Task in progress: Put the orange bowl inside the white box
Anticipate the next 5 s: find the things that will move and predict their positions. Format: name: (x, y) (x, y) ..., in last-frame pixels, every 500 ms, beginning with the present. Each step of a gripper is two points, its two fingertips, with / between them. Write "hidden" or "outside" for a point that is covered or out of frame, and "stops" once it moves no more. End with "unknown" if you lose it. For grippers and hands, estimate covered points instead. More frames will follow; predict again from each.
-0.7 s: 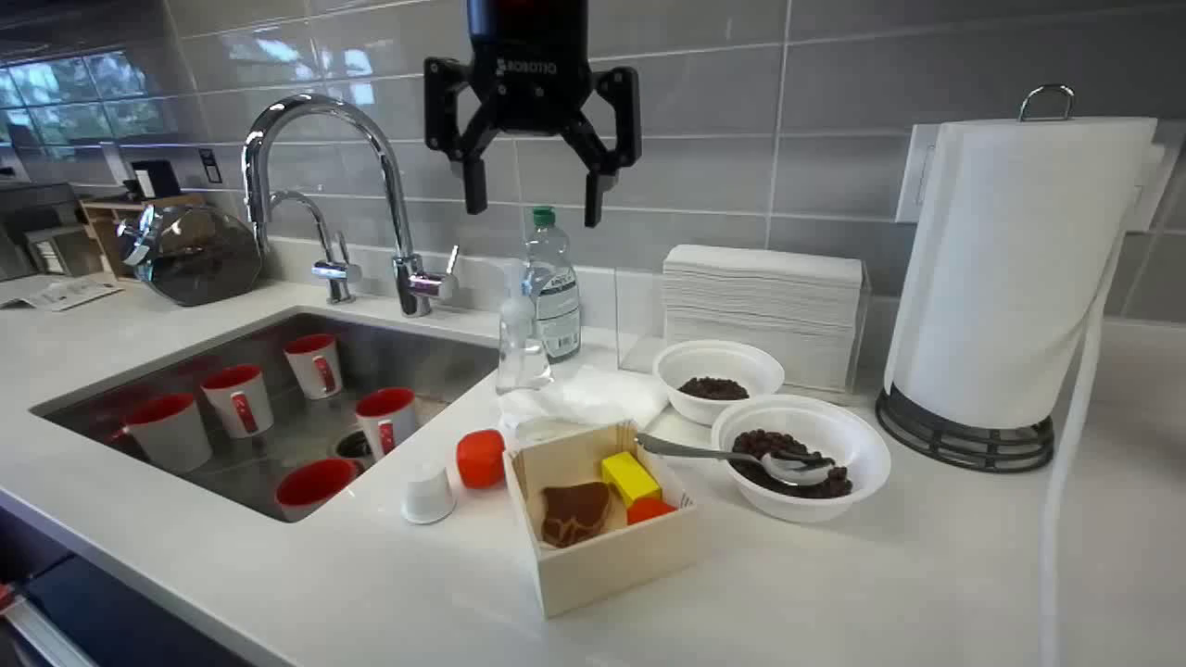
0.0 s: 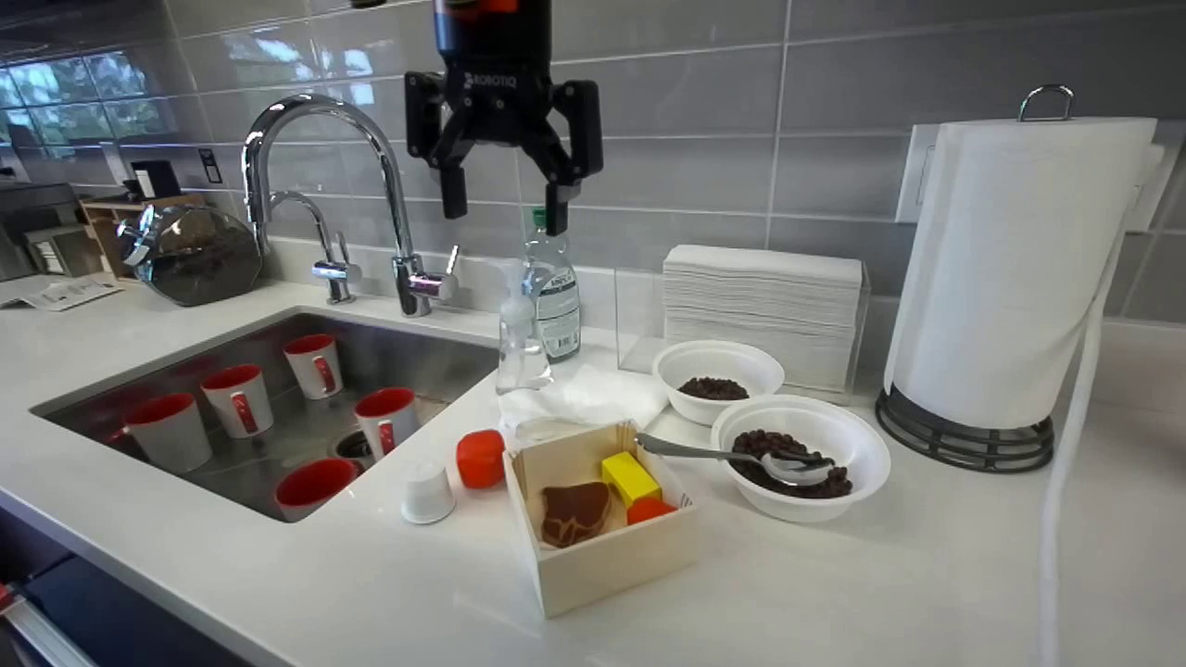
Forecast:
small orange bowl: (482, 459) (482, 459) (482, 459) (482, 459) (482, 459) (483, 459) (486, 458) (487, 451) (485, 428) (482, 376) (496, 357)
gripper: (555, 234)/(461, 220) (482, 291)/(426, 271) (469, 319)/(435, 297) (464, 379)/(441, 350) (468, 426)/(452, 391) (468, 459)/(456, 419) (478, 463)/(469, 421) (482, 462)/(478, 443) (483, 436)/(483, 436) (468, 376)/(468, 376) (502, 339)/(502, 339)

